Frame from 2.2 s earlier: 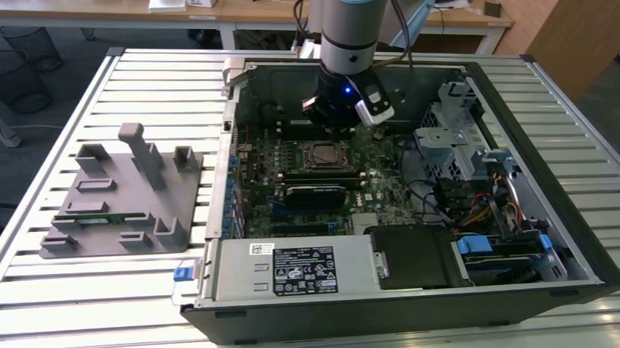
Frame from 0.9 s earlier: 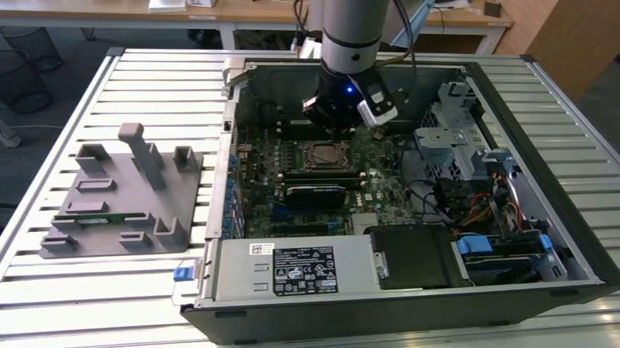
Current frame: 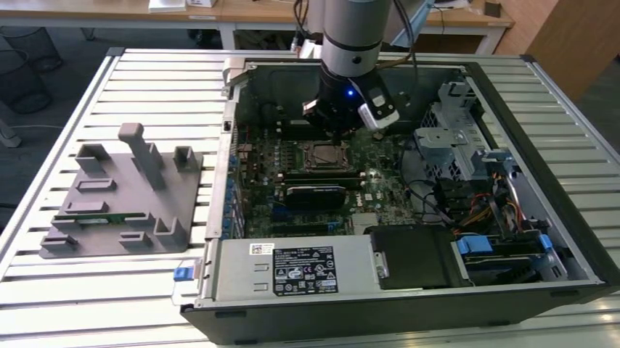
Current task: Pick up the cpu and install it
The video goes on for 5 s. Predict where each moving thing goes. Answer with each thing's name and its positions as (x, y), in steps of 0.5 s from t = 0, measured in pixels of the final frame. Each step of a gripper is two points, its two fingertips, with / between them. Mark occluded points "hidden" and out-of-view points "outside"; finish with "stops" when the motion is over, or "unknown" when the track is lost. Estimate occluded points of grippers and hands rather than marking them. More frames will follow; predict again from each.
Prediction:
gripper: (335, 150)/(335, 150) (336, 145)/(335, 145) (336, 150)/(336, 150) (337, 158)/(336, 158) (336, 164)/(335, 164) (327, 169)/(327, 169) (319, 171)/(319, 171) (317, 174)/(316, 174) (316, 177)/(316, 177) stops

